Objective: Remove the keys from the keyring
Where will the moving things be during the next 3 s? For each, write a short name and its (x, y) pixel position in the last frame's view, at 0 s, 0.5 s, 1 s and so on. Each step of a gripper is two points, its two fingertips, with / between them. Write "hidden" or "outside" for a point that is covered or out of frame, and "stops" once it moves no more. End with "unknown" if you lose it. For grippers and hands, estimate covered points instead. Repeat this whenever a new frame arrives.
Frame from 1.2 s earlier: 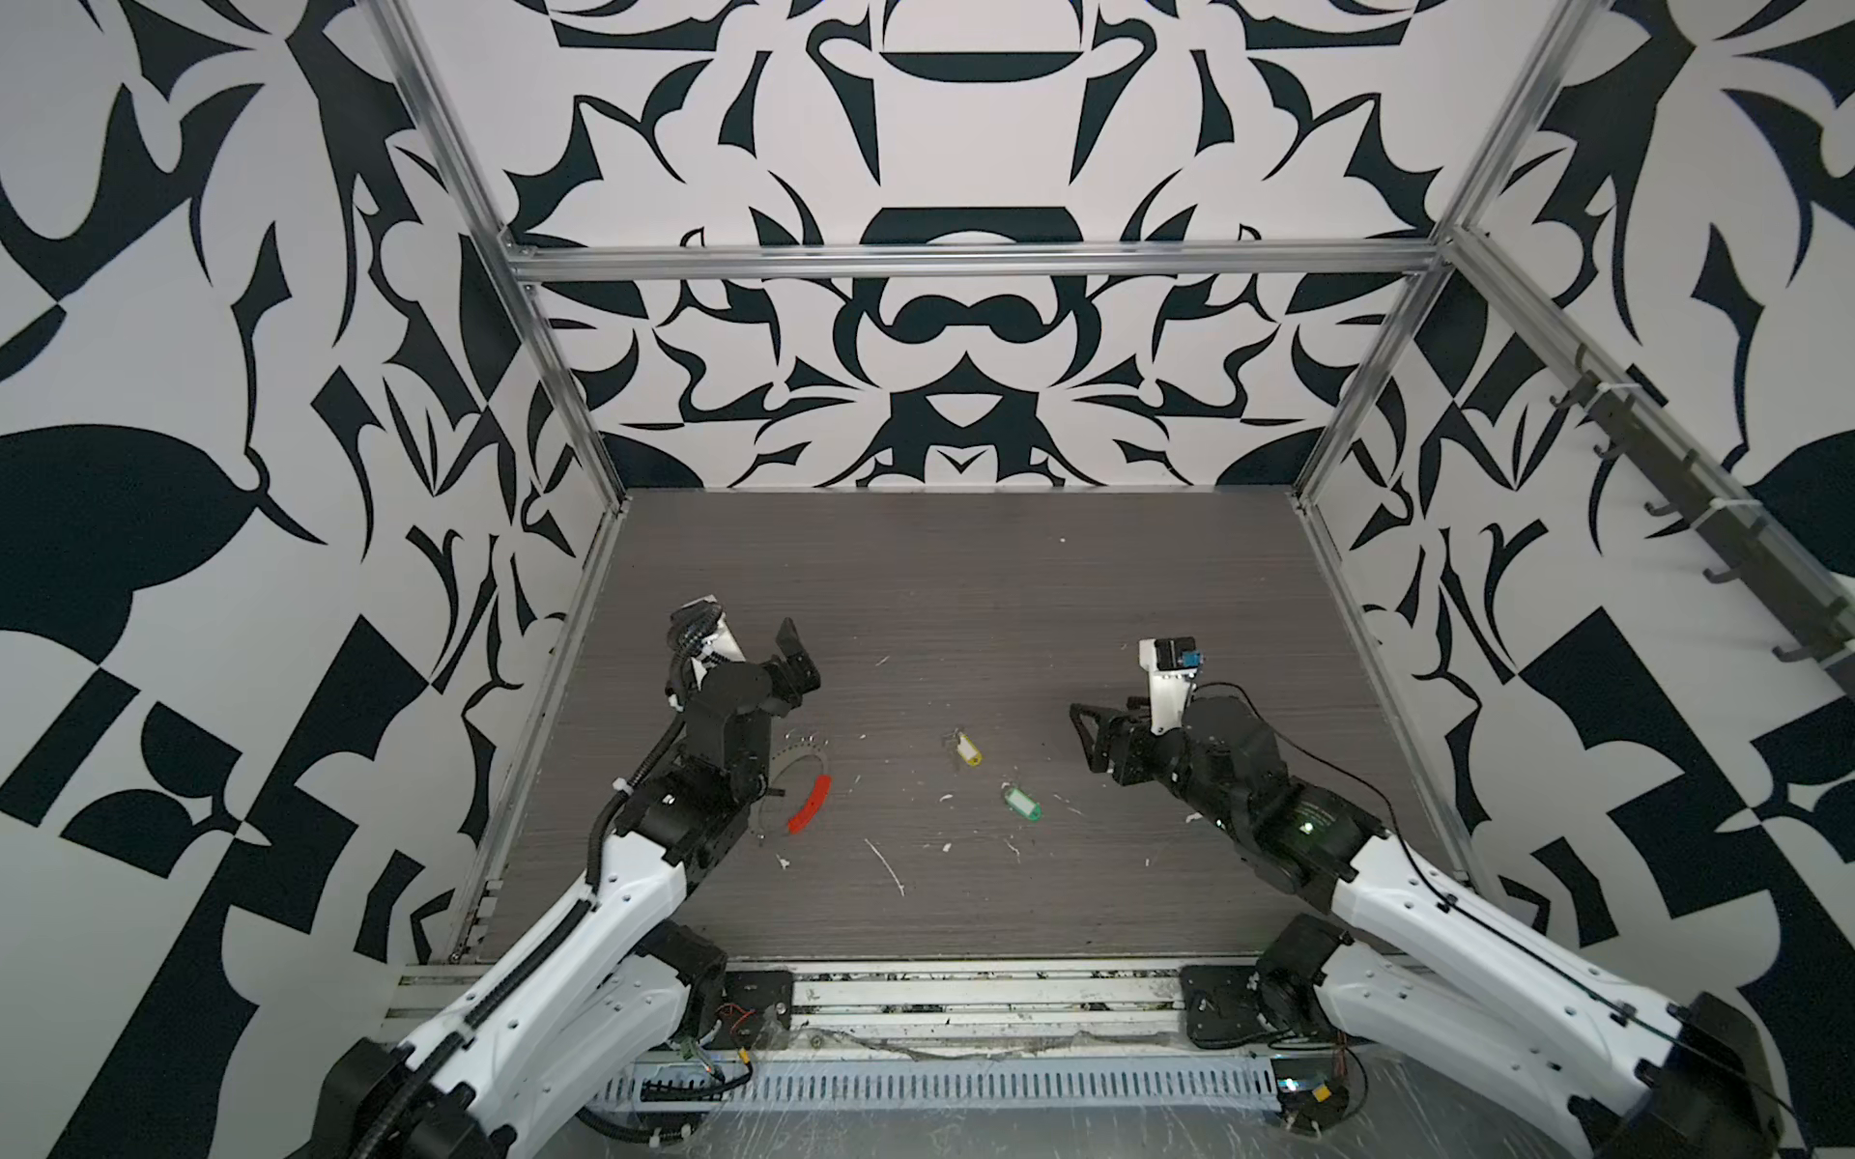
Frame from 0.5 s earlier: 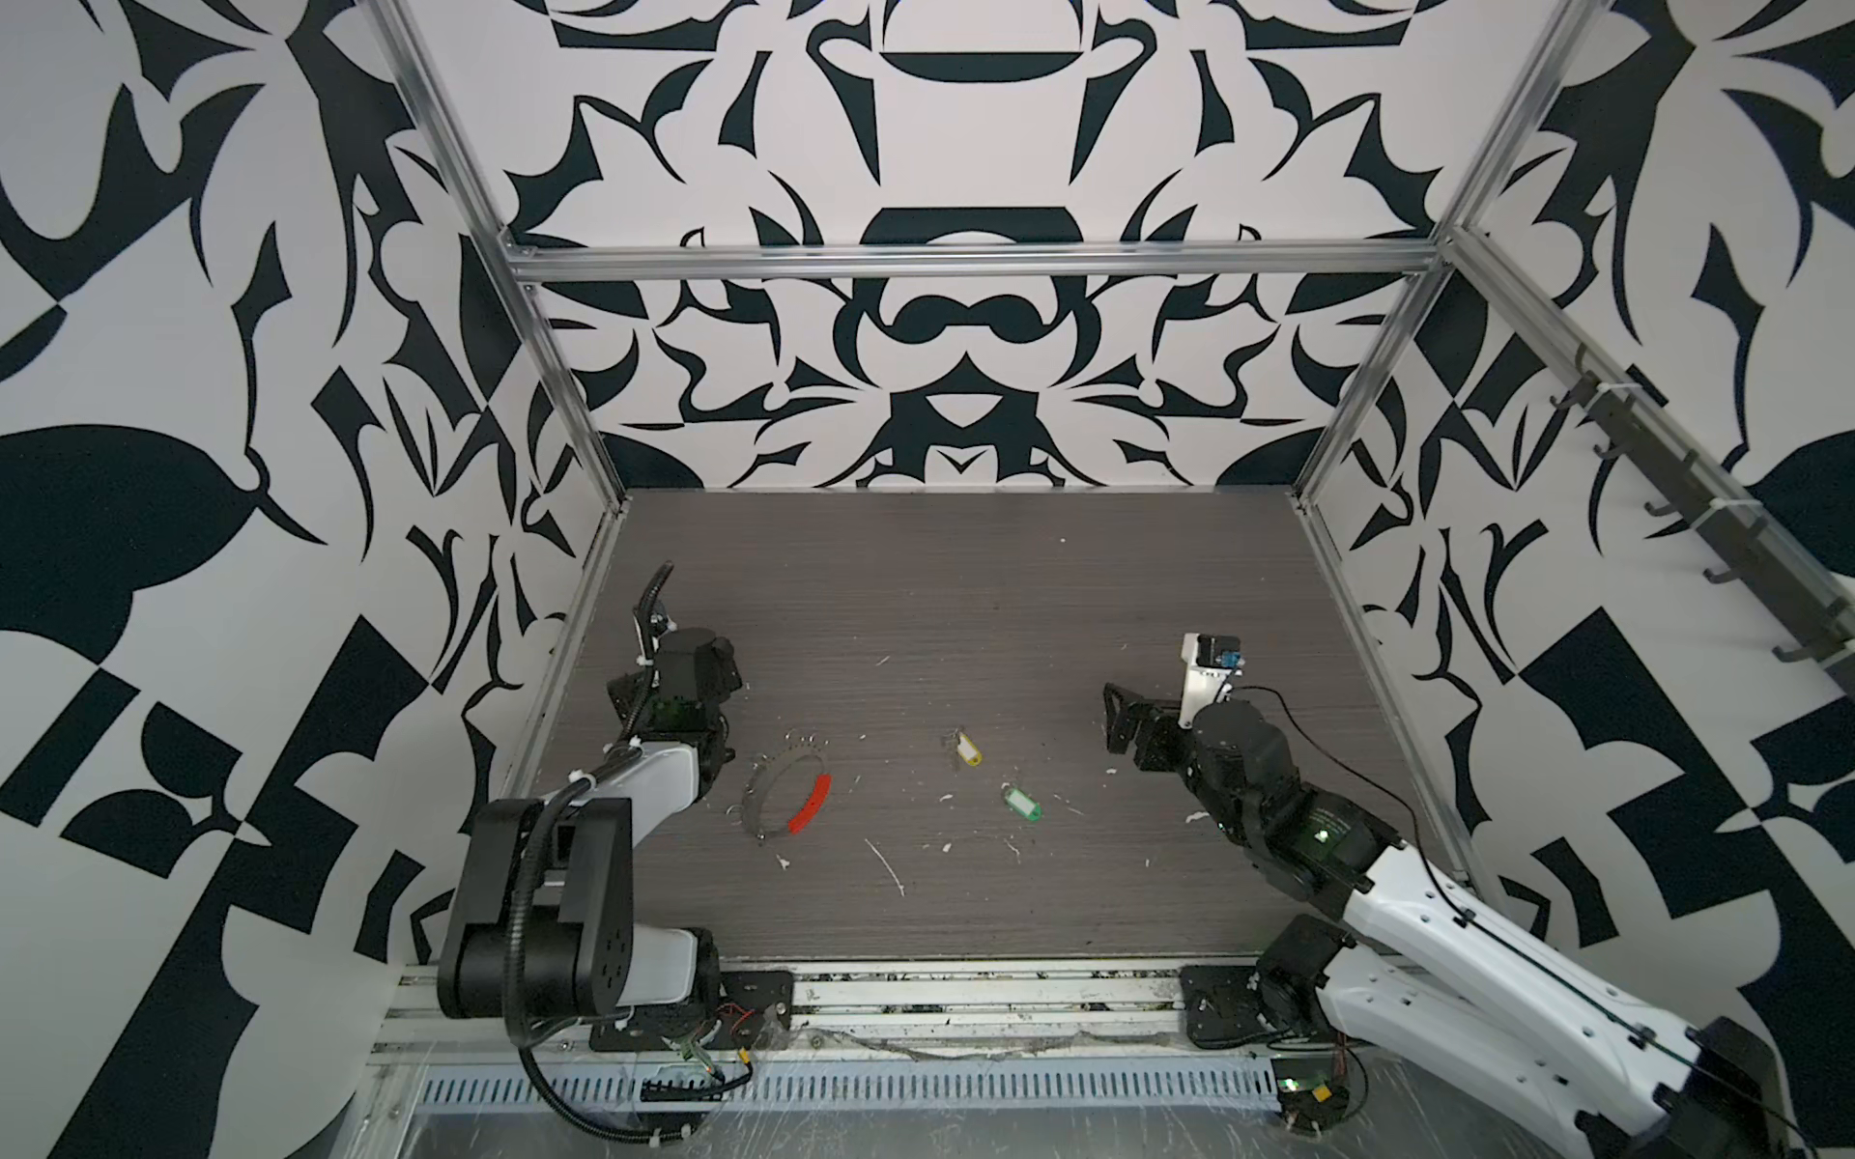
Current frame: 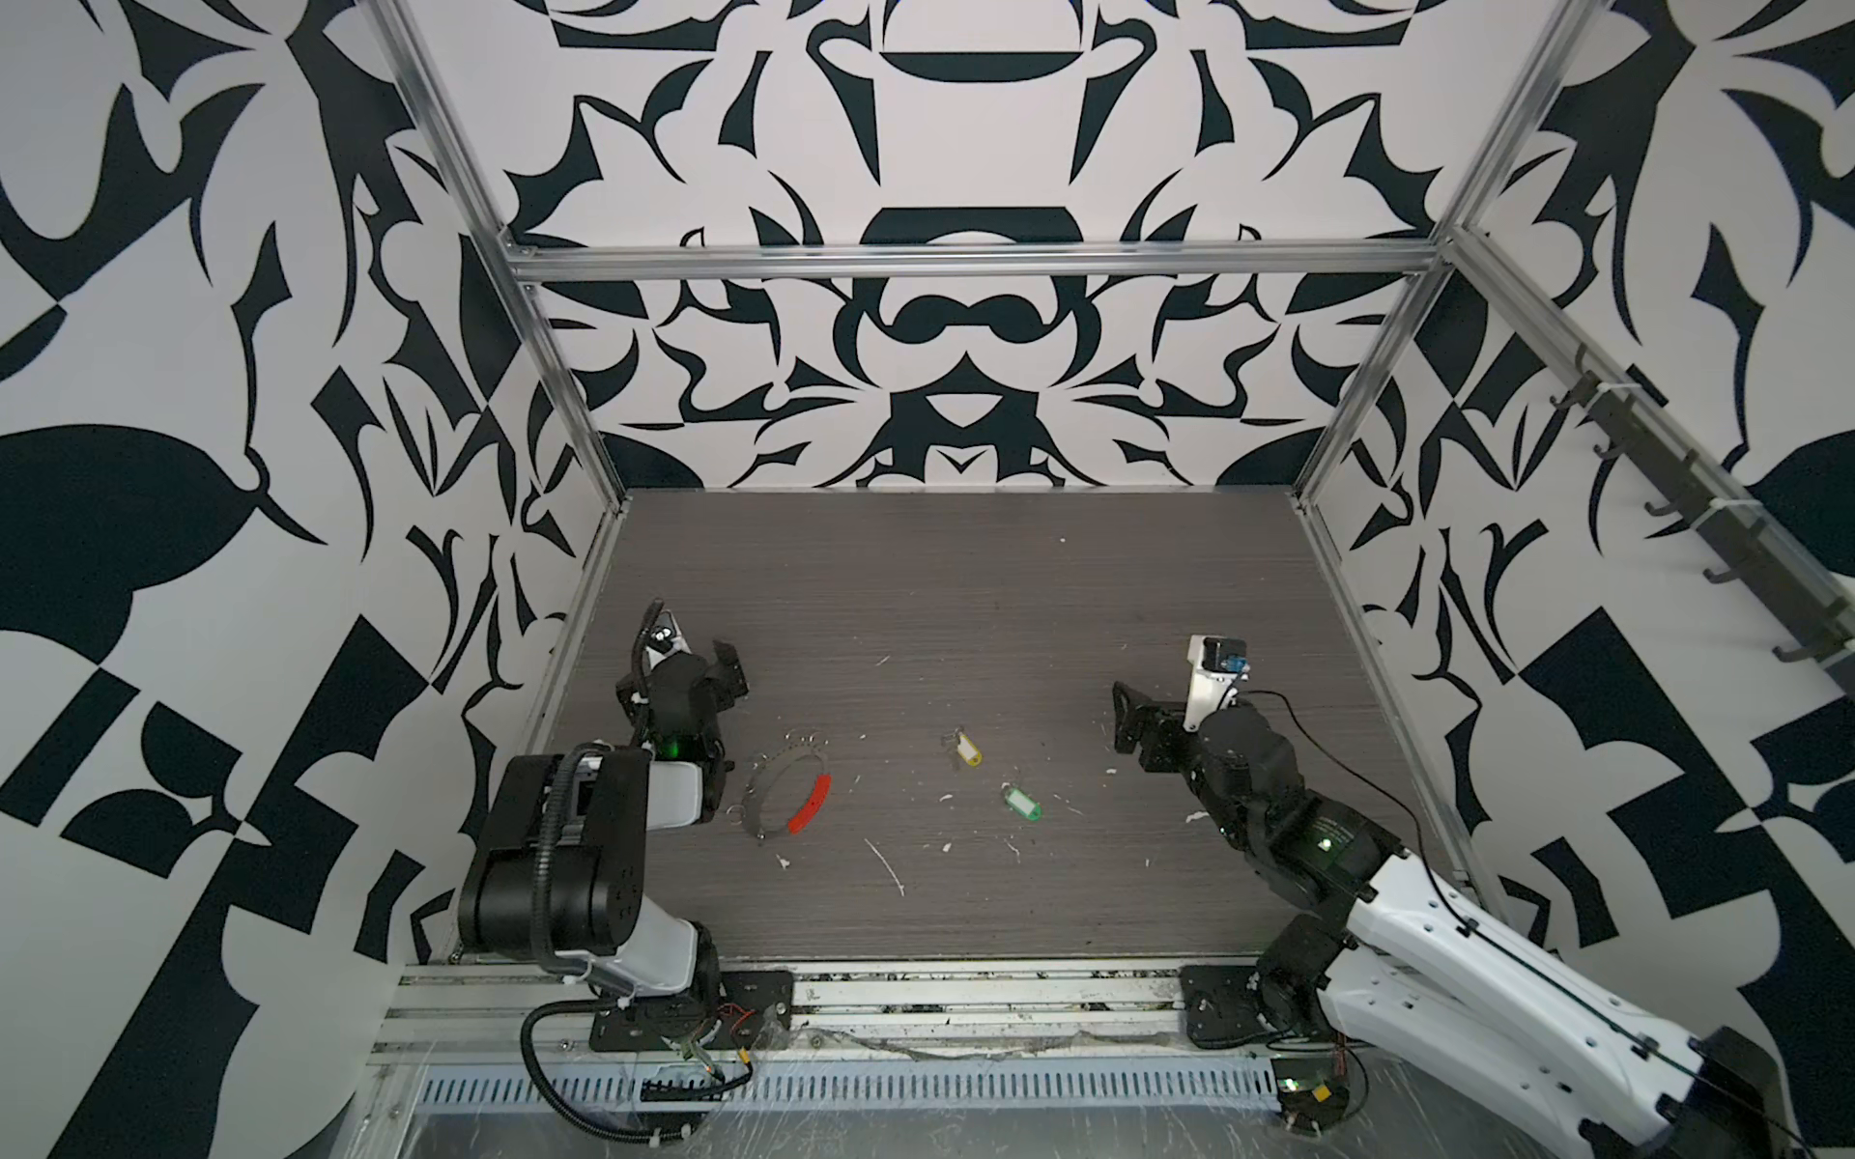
robot's right gripper: (1117, 687)/(1189, 690) (1128, 687)/(1207, 684) (1186, 650)/(1270, 653) (1180, 676)/(1253, 680) (1181, 662)/(1254, 668) stops

